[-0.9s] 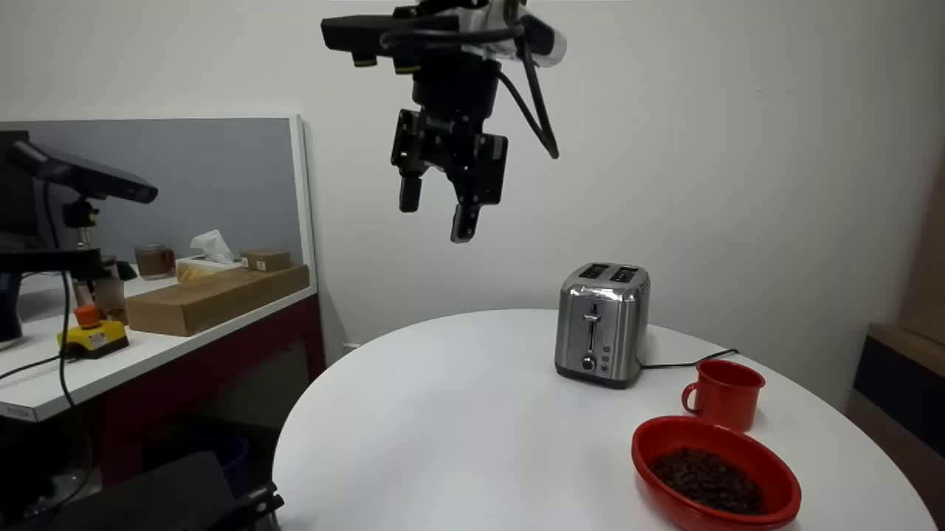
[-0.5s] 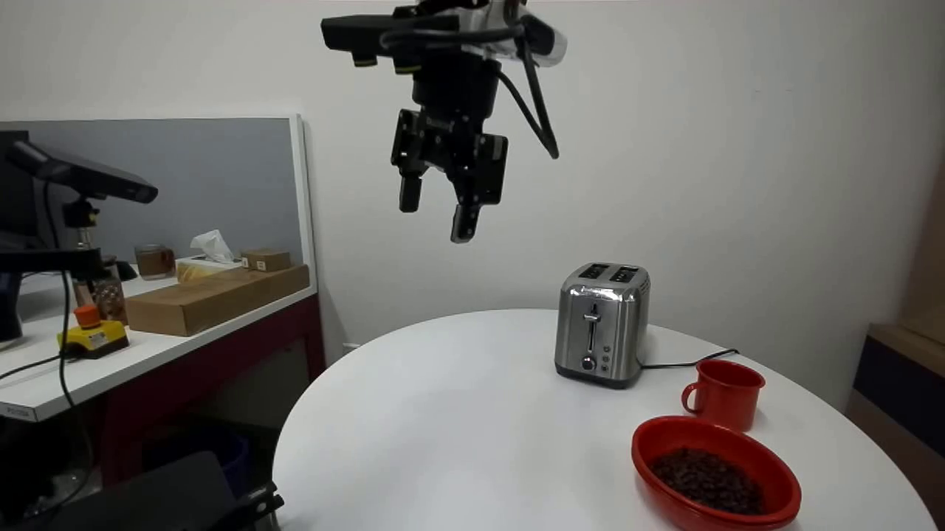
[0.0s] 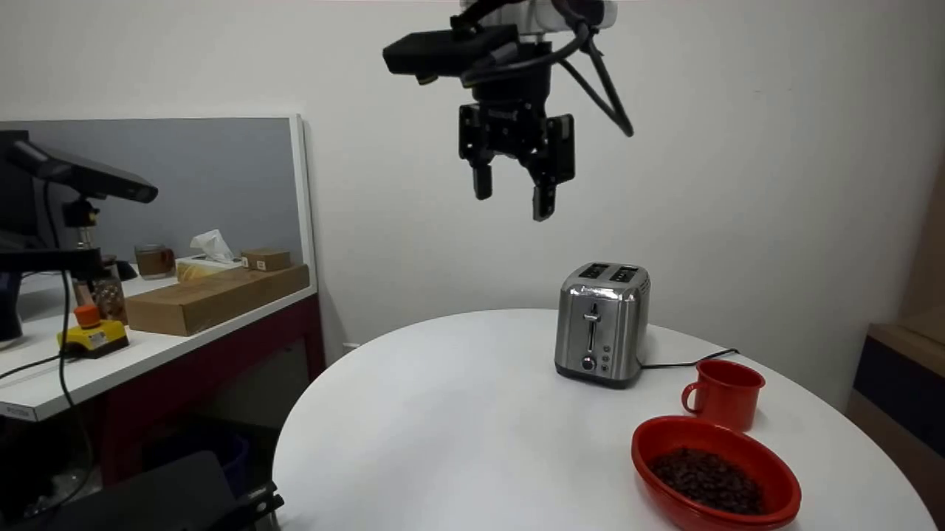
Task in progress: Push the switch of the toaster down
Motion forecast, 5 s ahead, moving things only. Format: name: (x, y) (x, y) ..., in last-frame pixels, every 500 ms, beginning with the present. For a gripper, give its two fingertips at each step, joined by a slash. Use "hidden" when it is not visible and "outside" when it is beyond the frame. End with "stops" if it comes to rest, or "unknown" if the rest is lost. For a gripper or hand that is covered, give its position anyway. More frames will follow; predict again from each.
toaster lever: (592, 317) (592, 317) (592, 317) (592, 317) (592, 317) (592, 317) (592, 317) (591, 319) (591, 328) (590, 343) (589, 351)
gripper: (541, 221)/(488, 202) (614, 195)/(558, 191) (635, 229)/(596, 234) (594, 260)/(588, 259) (592, 265)/(591, 265) (595, 281)/(595, 281) (596, 295)/(595, 295) (597, 310)/(596, 310) (596, 319)/(595, 319) (593, 341)/(592, 341) (593, 347)/(592, 347)

